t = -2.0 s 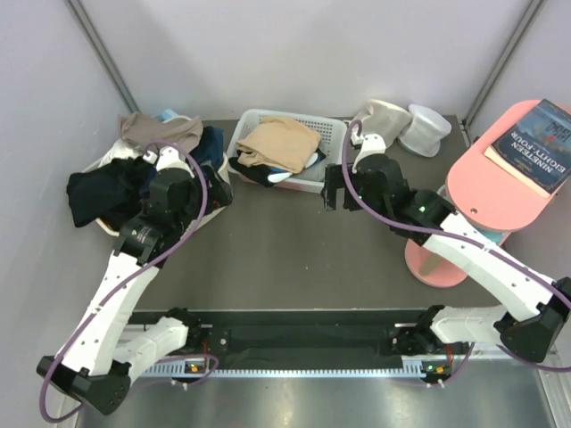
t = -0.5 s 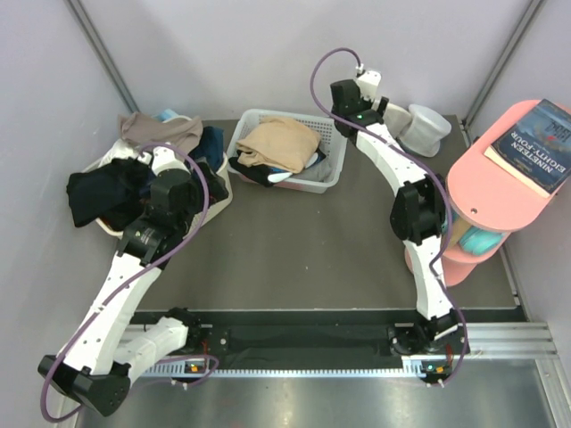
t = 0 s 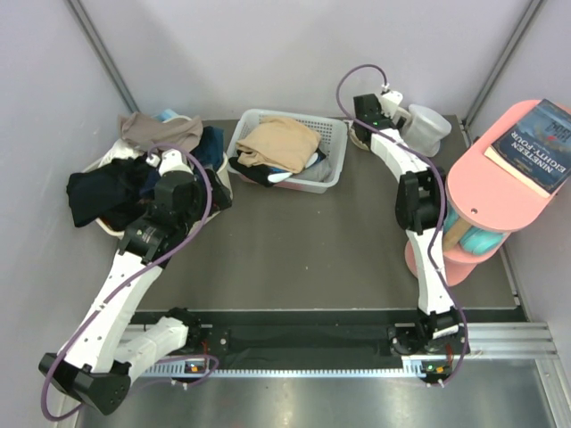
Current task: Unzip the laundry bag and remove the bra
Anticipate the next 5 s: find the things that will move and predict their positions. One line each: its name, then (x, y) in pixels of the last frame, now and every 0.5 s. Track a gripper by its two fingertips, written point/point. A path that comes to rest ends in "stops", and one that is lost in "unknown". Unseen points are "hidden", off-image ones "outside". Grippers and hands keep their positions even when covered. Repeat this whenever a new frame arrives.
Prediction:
cream mesh laundry bag: (380, 126) (379, 127) (379, 127) (373, 108) (352, 103) (312, 193) (325, 218) (327, 231) (325, 234) (322, 224) (306, 217)
robot's left gripper: (196, 203)/(227, 191) (202, 205)/(232, 194) (201, 207)/(231, 196) (199, 201)/(230, 190) (186, 202)/(218, 191) (179, 227)/(209, 217) (222, 238)/(247, 233) (311, 246)/(338, 257) (331, 256)/(337, 259) (336, 241)/(336, 241) (311, 206)/(311, 206)
robot's right gripper: (366, 126)/(390, 138) (372, 131)/(385, 139) (377, 134)/(377, 134) (378, 106)/(378, 106) (360, 103)/(360, 103) (316, 221)/(316, 221) (328, 199)/(360, 200) (365, 212)/(397, 222) (370, 214)/(400, 225) (357, 221)/(387, 228) (332, 232)/(355, 228)

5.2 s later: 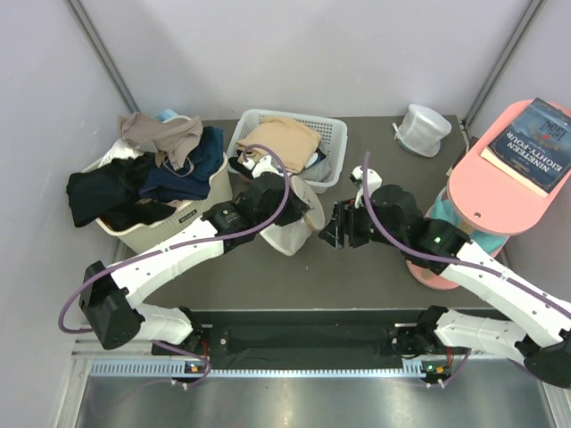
cream mesh laundry bag: (293, 216) (292, 226) (291, 226) (288, 225) (283, 224) (280, 227) (286, 235) (292, 237) (296, 244) stops
robot's left gripper: (307, 208)/(307, 208) (308, 217)/(308, 217) (308, 216)/(308, 216) (307, 215)/(307, 215) (295, 208)/(295, 208) (285, 211)/(285, 211) (249, 228)/(266, 213) (253, 243)/(268, 229) (292, 225)/(308, 215) (317, 222)/(331, 217) (327, 228)/(328, 227)
robot's right gripper: (320, 233)/(337, 227) (309, 224)/(321, 221) (307, 228)/(316, 225) (309, 229)/(309, 229) (308, 232)/(308, 232) (312, 240)/(313, 239) (287, 248)/(288, 248) (282, 254)/(283, 254) (307, 247)/(308, 247) (323, 245)/(324, 245) (325, 246)/(325, 246)

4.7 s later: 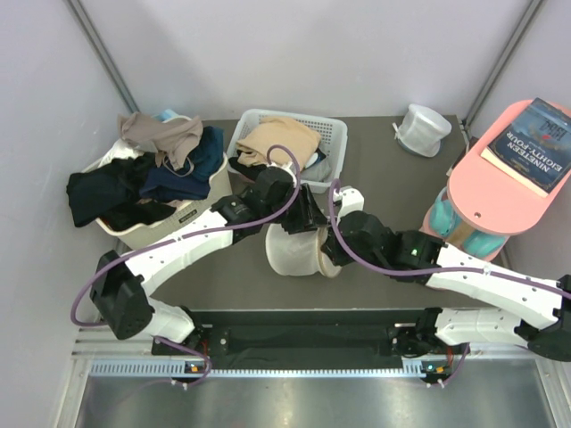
cream mesh laundry bag: (302, 249) (298, 244) (293, 238) (282, 234) (268, 239) (264, 241) (263, 247) (267, 247) (273, 240) (306, 204) (312, 236)
robot's left gripper: (317, 227)/(328, 223) (329, 228)/(329, 228) (304, 207)/(304, 207) (274, 204)/(274, 204) (242, 221)/(254, 207) (241, 243)/(252, 229) (252, 248)/(263, 234) (260, 238)/(260, 238) (268, 229)/(268, 229) (290, 196)/(293, 194) (267, 236)/(284, 222)
robot's right gripper: (324, 246)/(325, 246) (326, 246)/(327, 246) (322, 247)/(323, 247) (315, 247)/(315, 247) (298, 252)/(298, 252) (281, 251)/(281, 250) (273, 259)/(274, 258) (282, 256)/(283, 255) (313, 244)/(313, 244) (328, 222)/(329, 222) (297, 248)/(298, 248)

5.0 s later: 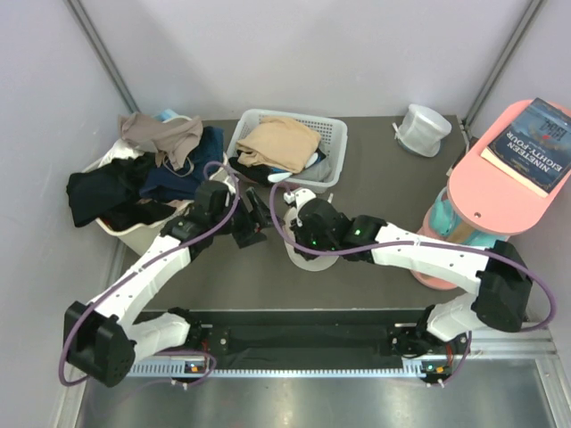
cream mesh laundry bag: (312, 236) (309, 236) (306, 238) (299, 241) (291, 244) (286, 246) (285, 246) (285, 241) (286, 242) (286, 248) (286, 251)
robot's left gripper: (267, 236)/(284, 222) (285, 245)/(292, 238) (289, 239)/(290, 238) (277, 231)/(278, 230) (258, 237)/(274, 224) (264, 248)/(279, 234) (279, 238)/(279, 238) (270, 230)/(270, 230) (268, 243)/(268, 243) (254, 253)/(267, 241) (250, 243)/(265, 230)
robot's right gripper: (297, 248)/(298, 248) (290, 246)/(291, 246) (303, 252)/(304, 252) (318, 253)/(318, 253) (307, 255)/(307, 255) (282, 254)/(282, 254) (287, 258)/(287, 258) (315, 259)/(316, 258) (321, 250)/(322, 250) (314, 238)/(336, 228) (281, 242)/(302, 233)

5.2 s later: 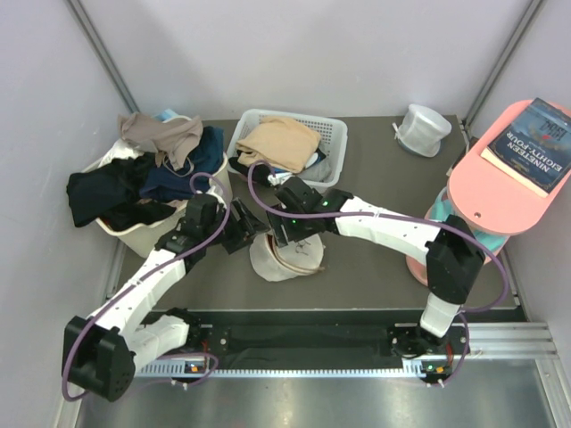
cream mesh laundry bag: (286, 251) (286, 251) (288, 250) (291, 250) (306, 257) (306, 259) (304, 255) (299, 253) (292, 254) (291, 254) (290, 262)
robot's left gripper: (253, 240)/(268, 228) (258, 239)/(265, 234) (260, 247)/(260, 247) (247, 246)/(247, 246) (247, 260)/(247, 260) (248, 259)/(248, 259) (247, 257)/(247, 257) (246, 255)/(246, 255) (257, 227)/(257, 227) (263, 220)/(263, 220) (276, 221)/(276, 221)
robot's right gripper: (277, 243)/(297, 234) (271, 242)/(291, 234) (280, 248)/(280, 248) (329, 236)/(332, 236) (296, 234)/(326, 227) (264, 257)/(290, 250) (279, 250)/(280, 250) (291, 234)/(291, 234) (283, 244)/(283, 244) (280, 236)/(280, 236) (270, 247)/(270, 247)

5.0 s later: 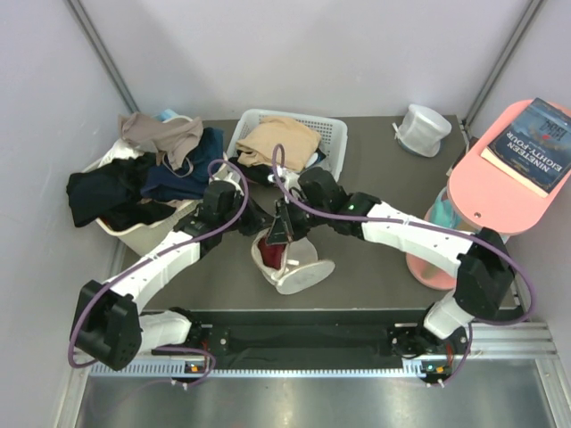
cream mesh laundry bag: (290, 262) (286, 269) (292, 256) (276, 258) (275, 257) (276, 254) (278, 249) (276, 247) (276, 248) (280, 246) (281, 247)
dark red bra: (274, 252) (278, 239) (278, 242) (271, 249) (271, 248) (270, 245) (270, 239) (269, 234) stops
robot's left gripper: (277, 221)/(277, 221) (276, 222)/(276, 222) (257, 221)/(277, 213) (250, 230)/(269, 226) (264, 239)/(283, 239) (272, 240)/(290, 239) (280, 233)/(280, 233) (279, 231)/(279, 231) (279, 234)/(279, 234) (276, 236)/(277, 236) (274, 234)/(274, 234)
robot's right gripper: (267, 242)/(268, 242) (268, 217)/(268, 217) (279, 223)/(279, 223) (281, 226)/(281, 226) (276, 221)/(276, 221) (275, 221)/(275, 221) (277, 219)/(287, 221) (292, 227)/(310, 230) (284, 235)/(298, 236) (288, 237)/(288, 237) (294, 239)/(294, 239)

